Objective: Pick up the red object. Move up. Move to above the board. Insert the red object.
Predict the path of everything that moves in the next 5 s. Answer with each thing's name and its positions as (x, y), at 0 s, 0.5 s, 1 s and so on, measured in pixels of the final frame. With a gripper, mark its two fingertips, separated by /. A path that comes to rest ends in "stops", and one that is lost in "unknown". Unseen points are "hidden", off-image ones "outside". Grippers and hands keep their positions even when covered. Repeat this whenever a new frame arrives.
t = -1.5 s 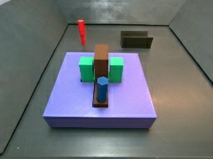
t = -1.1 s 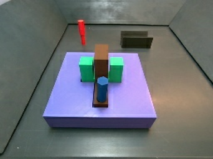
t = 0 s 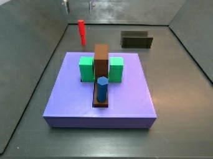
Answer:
red peg: (82, 32) (82, 32) (81, 32) (80, 32) (79, 30) (78, 29) (78, 22) (76, 5) hidden hidden hidden
gripper: (90, 13)/(69, 13) (90, 23)/(69, 22) (89, 31)/(69, 30) (84, 31)/(75, 30) (83, 29)/(74, 29) (83, 28)/(73, 28) (83, 25)/(74, 24) outside outside outside outside

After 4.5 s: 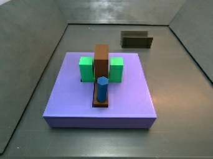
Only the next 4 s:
red peg: hidden hidden hidden hidden (105, 14) (104, 31) (102, 40) (100, 46) (102, 53)
gripper: outside outside outside outside (113, 10)/(97, 10) (110, 31)/(96, 30) (108, 38)/(94, 38) (106, 44)/(93, 44) (108, 53)/(96, 52)

